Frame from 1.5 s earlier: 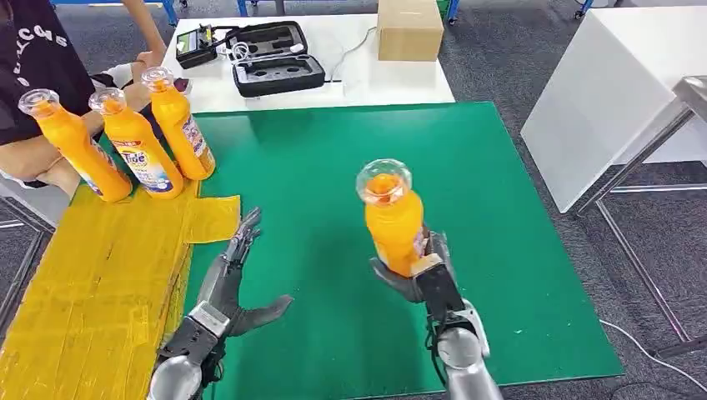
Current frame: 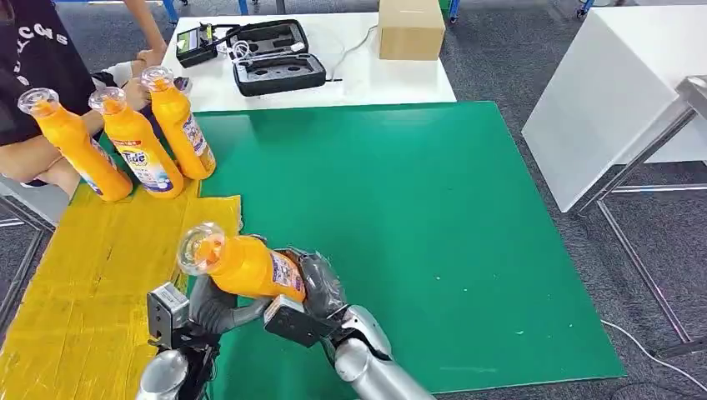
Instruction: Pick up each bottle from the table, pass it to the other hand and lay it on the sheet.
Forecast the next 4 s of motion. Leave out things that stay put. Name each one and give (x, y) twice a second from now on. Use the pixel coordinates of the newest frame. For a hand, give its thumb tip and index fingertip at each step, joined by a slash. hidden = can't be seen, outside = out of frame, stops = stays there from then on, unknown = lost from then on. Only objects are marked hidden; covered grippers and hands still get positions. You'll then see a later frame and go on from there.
orange detergent bottle: (245, 266) (245, 267) (240, 256) (212, 234) (200, 212) (168, 238) (164, 215) (166, 209) (166, 208)
left robot hand: (268, 301)/(262, 239) (268, 300)/(259, 241) (262, 285)/(239, 232) (239, 262)/(208, 211) (211, 242)/(188, 188) (184, 254)/(190, 211) (175, 245)/(172, 200) (186, 245)/(199, 199) (211, 326)/(193, 246)
right robot hand: (273, 306)/(277, 252) (273, 308)/(276, 254) (263, 322)/(281, 241) (274, 302)/(308, 209) (306, 277)/(359, 182) (368, 249)/(447, 158) (371, 249)/(450, 159) (374, 253)/(445, 166) (392, 297)/(441, 211)

